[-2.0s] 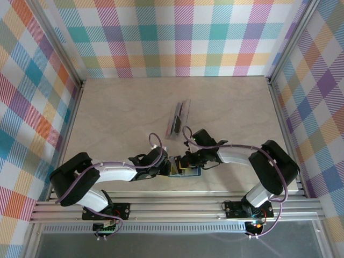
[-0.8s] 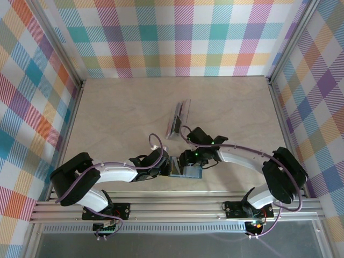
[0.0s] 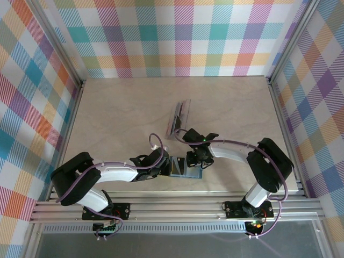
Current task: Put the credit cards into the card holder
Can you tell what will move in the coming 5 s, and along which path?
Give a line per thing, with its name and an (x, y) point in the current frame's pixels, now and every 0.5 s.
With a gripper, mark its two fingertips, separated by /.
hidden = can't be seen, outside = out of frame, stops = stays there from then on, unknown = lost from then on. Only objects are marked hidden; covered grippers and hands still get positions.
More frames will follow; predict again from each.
robot's left gripper: (168, 167)/(170, 167) (168, 167)/(170, 167) (168, 166)/(170, 167) (168, 167)/(171, 167) (169, 166)/(171, 167) (167, 167)/(170, 168) (165, 168)/(168, 168) (165, 168)/(168, 169) (159, 159)/(162, 159) (152, 133)/(155, 131) (161, 134)/(164, 132)
robot's right gripper: (191, 164)/(198, 163) (193, 163)/(194, 163) (190, 161)/(190, 161) (182, 159)/(182, 159) (174, 162)/(180, 162) (172, 164)/(180, 163) (180, 160)/(182, 160) (179, 164)/(181, 164) (179, 156)/(184, 155) (177, 138)/(186, 137) (171, 123)/(178, 123)

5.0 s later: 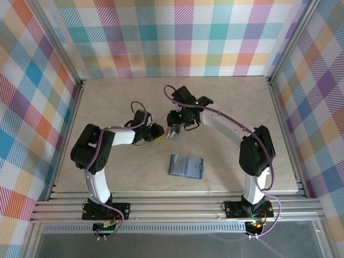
black credit card: (177, 125) (180, 125) (182, 125) (183, 125) (184, 125) (185, 125) (186, 125) (188, 125) stops
robot's left gripper: (161, 134)/(164, 132) (166, 134)/(169, 133) (168, 136)/(171, 135) (168, 136)/(171, 135) (168, 138)/(170, 138) (174, 130)/(175, 130) (184, 128)/(184, 128) (187, 127)/(188, 126) stops
robot's right gripper: (171, 123)/(178, 122) (174, 126)/(181, 125) (177, 126)/(182, 125) (181, 126)/(181, 126) (186, 126)/(186, 126) (188, 125)/(189, 125) (189, 124)/(189, 124) (190, 124)/(190, 124) (189, 125)/(191, 125) (190, 124)/(190, 124) (191, 123)/(191, 123)

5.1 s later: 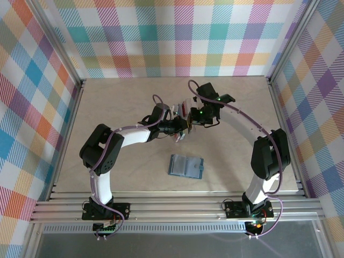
black credit card: (190, 124) (190, 122) (190, 120) (191, 118) (194, 129) (192, 148) (189, 159) (190, 163) (190, 165) stops
robot's left gripper: (188, 127)/(189, 126) (188, 127)/(188, 127) (185, 127)/(186, 127) (177, 131)/(179, 130) (166, 145)/(171, 144) (166, 155)/(172, 156) (170, 161)/(176, 161) stops
robot's right gripper: (191, 122)/(191, 122) (191, 121)/(191, 121) (192, 121)/(192, 121) (194, 119)/(194, 119) (200, 128)/(200, 128) (196, 153)/(196, 153) (194, 160)/(194, 160) (195, 163)/(195, 163) (195, 165)/(195, 165) (196, 168)/(196, 168) (196, 168)/(196, 168)

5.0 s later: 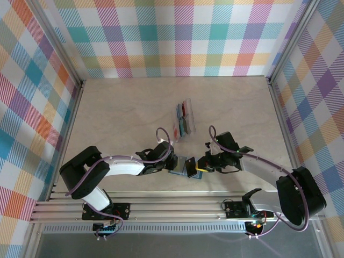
black credit card: (191, 167) (191, 168) (191, 164) (191, 146) (191, 128) (190, 124) (188, 123) stops
robot's left gripper: (171, 160)/(175, 160) (171, 160)/(176, 160) (171, 160)/(175, 160) (171, 160)/(175, 160) (171, 160)/(175, 161) (171, 160)/(176, 160) (172, 160)/(176, 160) (171, 150)/(176, 149) (172, 143)/(176, 142) stops
robot's right gripper: (196, 168)/(196, 168) (196, 168)/(197, 169) (196, 164)/(196, 164) (194, 133)/(194, 133) (196, 124)/(196, 124) (194, 124)/(194, 124) (191, 124)/(192, 124) (187, 126)/(187, 126) (183, 126)/(184, 126) (184, 126)/(184, 126) (188, 123)/(188, 123)

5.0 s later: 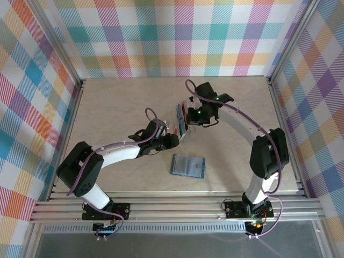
black credit card: (188, 121) (189, 121) (191, 120) (192, 120) (191, 122) (190, 123) (191, 123) (194, 124) (198, 139) (195, 162) (191, 163)
robot's left gripper: (173, 142)/(178, 141) (173, 142)/(178, 141) (173, 142)/(178, 141) (173, 142)/(178, 141) (173, 142)/(178, 141) (173, 142)/(178, 141) (173, 142)/(178, 141) (172, 142)/(177, 140) (173, 152)/(180, 152) (171, 158)/(178, 159) (170, 158)/(176, 159)
robot's right gripper: (188, 123)/(188, 123) (191, 120)/(191, 120) (196, 120)/(196, 120) (195, 120)/(195, 120) (193, 123)/(193, 123) (190, 124)/(192, 124) (190, 125)/(191, 125) (195, 117)/(195, 117) (200, 140)/(201, 140) (197, 163)/(197, 163) (193, 165)/(193, 165)

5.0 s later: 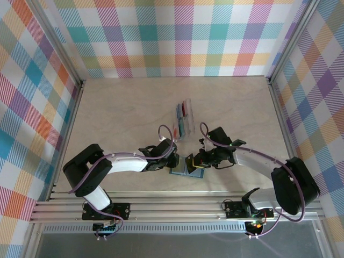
black credit card: (191, 163) (191, 165) (191, 166) (190, 167) (188, 165) (186, 164) (184, 164) (183, 162) (182, 161) (181, 162) (179, 162)
robot's right gripper: (193, 165)/(193, 165) (194, 166)/(194, 166) (194, 168)/(194, 168) (193, 168)/(193, 168) (190, 165)/(190, 165) (189, 166)/(189, 166) (187, 166)/(187, 166) (184, 163)/(184, 163) (183, 163)/(186, 164) (184, 164)/(184, 164) (182, 165)/(182, 165)

